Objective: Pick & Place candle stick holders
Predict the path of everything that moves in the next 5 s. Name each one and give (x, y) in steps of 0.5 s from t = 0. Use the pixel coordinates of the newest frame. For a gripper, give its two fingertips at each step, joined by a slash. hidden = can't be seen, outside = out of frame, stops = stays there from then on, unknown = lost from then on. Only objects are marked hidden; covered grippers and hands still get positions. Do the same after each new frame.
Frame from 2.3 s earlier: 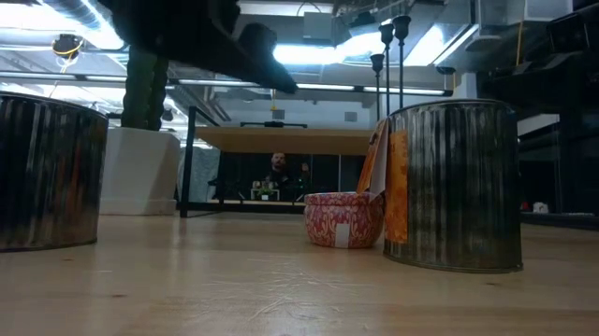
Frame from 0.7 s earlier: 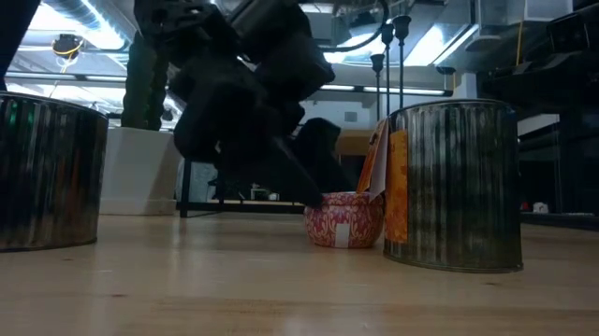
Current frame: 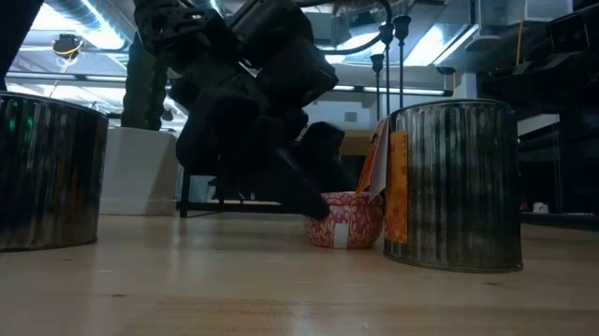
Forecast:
small pink patterned pot: (343, 219) (358, 219) (359, 192) (368, 105) (364, 83) (359, 61) (358, 58) (358, 58) (358, 57) (354, 62) (352, 62)
robot's left gripper: (363, 206)/(328, 215) (377, 220)/(362, 229) (375, 193)/(369, 195) (377, 108)/(376, 101) (369, 53)/(370, 42) (370, 52)/(372, 41) (364, 64)/(366, 56) (361, 69)/(365, 63) (361, 63)/(366, 55) (357, 67)/(364, 60) (357, 67)/(361, 57)

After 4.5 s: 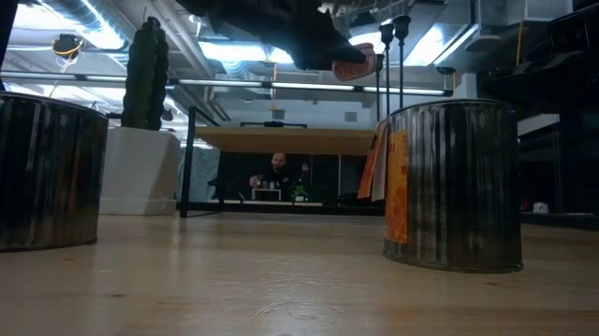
small pink patterned pot: (354, 62) (352, 62) (353, 60) (354, 58) (352, 49) (349, 56) (339, 68) (331, 80) (328, 90) (328, 94) (328, 96)
robot's left gripper: (357, 67)/(364, 60) (357, 67)/(361, 57) (359, 65)/(362, 55) (358, 62)/(362, 53) (357, 56)/(361, 46) (353, 61)/(357, 54) (345, 70)/(350, 64) (329, 85)/(337, 79) (330, 97)/(340, 92) stops

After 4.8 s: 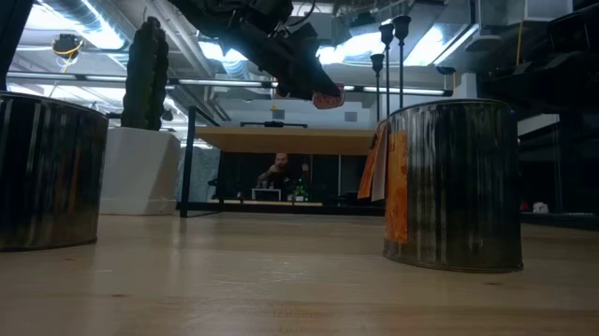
small pink patterned pot: (328, 96) (328, 95) (328, 95) (332, 96) (336, 104) (331, 115) (331, 123) (331, 124) (331, 124) (332, 126) (333, 130)
robot's left gripper: (329, 100)/(339, 94) (327, 105)/(336, 99) (329, 101)/(339, 94) (334, 96)/(348, 91) (330, 106)/(345, 103) (328, 115)/(342, 112) (328, 127)/(343, 125) (328, 128)/(343, 125) (329, 128)/(344, 125) (329, 128)/(345, 125) (330, 136)/(346, 133)

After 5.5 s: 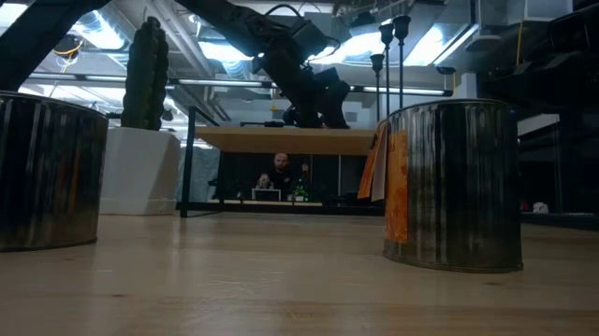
robot's left gripper: (331, 139)/(347, 137) (329, 140)/(346, 138) (327, 116)/(344, 112) (344, 99)/(358, 91) (345, 98)/(356, 87) (382, 50)/(393, 26) (404, 21)/(410, 1) (408, 10)/outside outside outside outside

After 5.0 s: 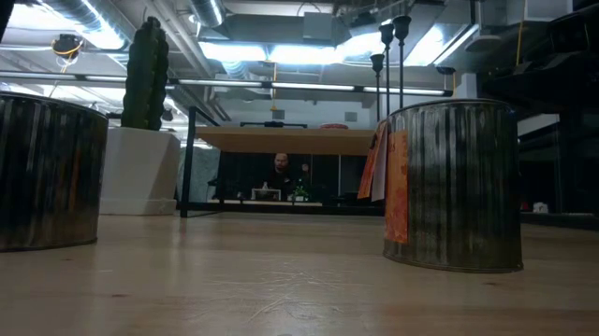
ribbed metal can with orange tags: (453, 186) (453, 186) (453, 186) (423, 187) (414, 188) (412, 189) (409, 188) (403, 185) (400, 177) (387, 127) (350, 73)
robot's left gripper: outside (487, 65)/(514, 55) (481, 106)/(500, 111) (433, 137)/(443, 146) (430, 147)/(431, 148) (429, 152)/(430, 152) (431, 150)/(431, 150) (423, 133)/(423, 133) (423, 127)/(423, 127) (405, 77)/(405, 77) (359, 27)/(359, 27)

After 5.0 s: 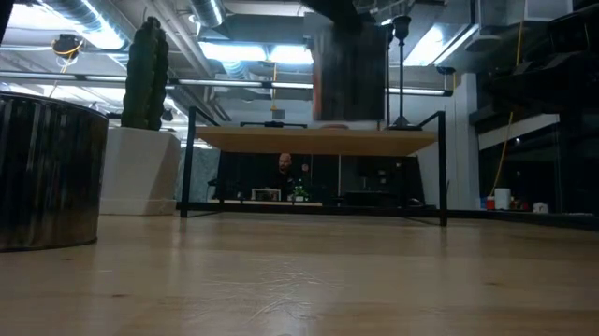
ribbed metal can with orange tags: (350, 73) (316, 28) (298, 27) (288, 49) (278, 74) (271, 91) (267, 110) (266, 116) stops
robot's left gripper: (359, 27)/(359, 27) outside outside (297, 22)/(297, 22) (288, 49)/(288, 49) (285, 75)/(285, 75) (282, 98)/(282, 98) (280, 100)/(281, 100) (283, 85)/(288, 84) (290, 8)/(292, 5) outside

